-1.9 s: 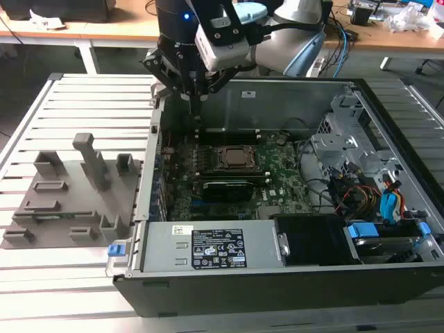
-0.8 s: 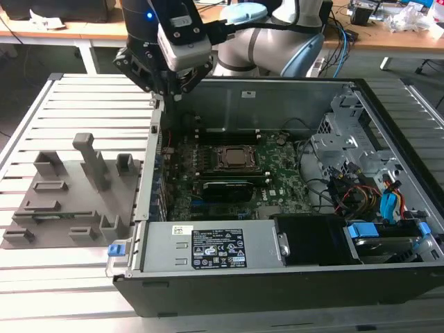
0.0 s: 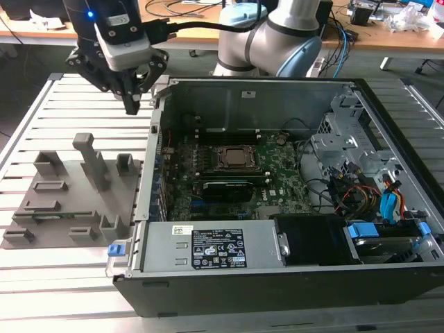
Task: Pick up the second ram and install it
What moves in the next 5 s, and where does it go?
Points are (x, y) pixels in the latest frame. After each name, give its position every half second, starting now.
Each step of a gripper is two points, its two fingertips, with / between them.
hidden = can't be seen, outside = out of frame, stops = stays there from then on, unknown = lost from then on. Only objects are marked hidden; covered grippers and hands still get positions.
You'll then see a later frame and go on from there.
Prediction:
black two-finger gripper: (130, 114)/(134, 114) (111, 114)/(115, 114) (91, 114)/(96, 114) (72, 114)/(77, 114) (54, 115)/(59, 115) (40, 120)/(44, 120) (25, 125)/(29, 125) (22, 126)/(26, 126) stops

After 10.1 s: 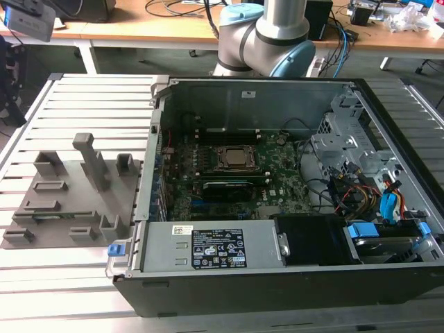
black two-finger gripper: (19, 127)/(24, 123) (18, 127)/(23, 123) (18, 127)/(22, 123) (17, 127)/(21, 123) (16, 127)/(21, 123) (16, 128)/(20, 123) (15, 129)/(21, 122) (14, 131)/(22, 119) (15, 135)/(24, 122) (18, 139)/(26, 127) (21, 145)/(29, 132)

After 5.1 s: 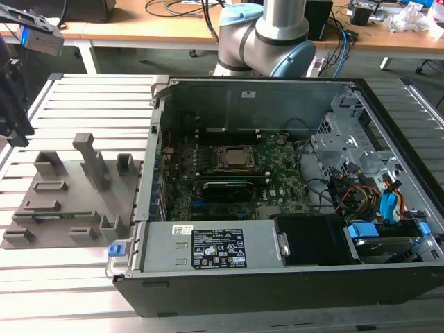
black two-finger gripper: (21, 146)/(29, 133) (23, 148)/(31, 136) (25, 150)/(32, 138) (26, 153)/(34, 141) (28, 155)/(36, 144) (30, 159)/(38, 147) (33, 162)/(40, 152) (35, 165)/(43, 157) (37, 168)/(45, 160) (39, 171)/(46, 161) (38, 177)/(45, 165)

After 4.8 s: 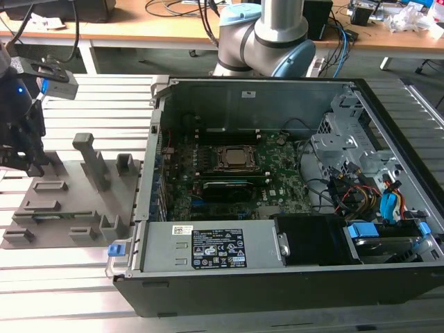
black two-finger gripper: (38, 176)/(45, 164) (38, 180)/(45, 168) (39, 186)/(46, 174) (39, 191)/(46, 179) (42, 195)/(48, 182) (45, 198)/(51, 185) (47, 200)/(53, 188) (50, 203)/(55, 191) (53, 208)/(57, 196) (54, 213)/(59, 202) (56, 218)/(60, 207)

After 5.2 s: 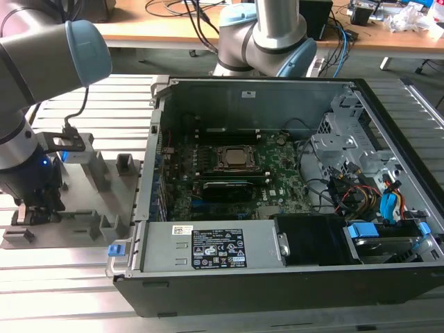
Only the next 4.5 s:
green RAM stick: (55, 216) (55, 216) (55, 216) (55, 215) (55, 215) (54, 213) (52, 211) (50, 208) (47, 204) (44, 199)
black two-finger gripper: (56, 221)/(60, 210) (56, 220)/(60, 210) (56, 219)/(59, 211) (56, 218)/(58, 212) (56, 217)/(58, 213) (55, 215)/(56, 211) (53, 212)/(55, 208) (51, 210)/(53, 205) (49, 205)/(50, 201) (45, 200)/(46, 196)

